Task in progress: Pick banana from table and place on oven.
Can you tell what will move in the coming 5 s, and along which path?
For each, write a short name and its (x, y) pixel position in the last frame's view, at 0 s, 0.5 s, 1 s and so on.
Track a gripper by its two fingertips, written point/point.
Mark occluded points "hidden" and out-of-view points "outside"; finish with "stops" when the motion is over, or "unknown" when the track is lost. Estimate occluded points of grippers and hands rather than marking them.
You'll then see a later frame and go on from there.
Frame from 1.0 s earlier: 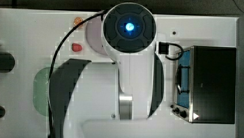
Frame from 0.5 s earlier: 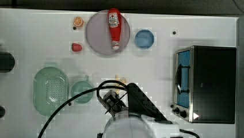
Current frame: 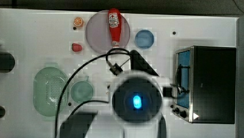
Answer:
peeled toy banana: (119, 84) (119, 84) (119, 84) hidden hidden (120, 83) hidden (136, 79) hidden hidden hidden
gripper: (137, 91)/(120, 72) (131, 88)/(120, 75) (128, 87)/(117, 76) (123, 88)/(113, 78) (121, 86)/(117, 82) (123, 85)/(118, 80) (126, 74)/(119, 67) (160, 76)/(154, 69) (215, 89)/(210, 81) (223, 96)/(214, 86) (229, 88)/(212, 74)

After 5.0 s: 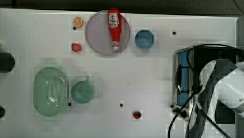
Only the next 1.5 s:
gripper: (229, 89)/(212, 74) (210, 85)/(192, 70) (159, 85)/(142, 62) (122, 95)/(103, 71)

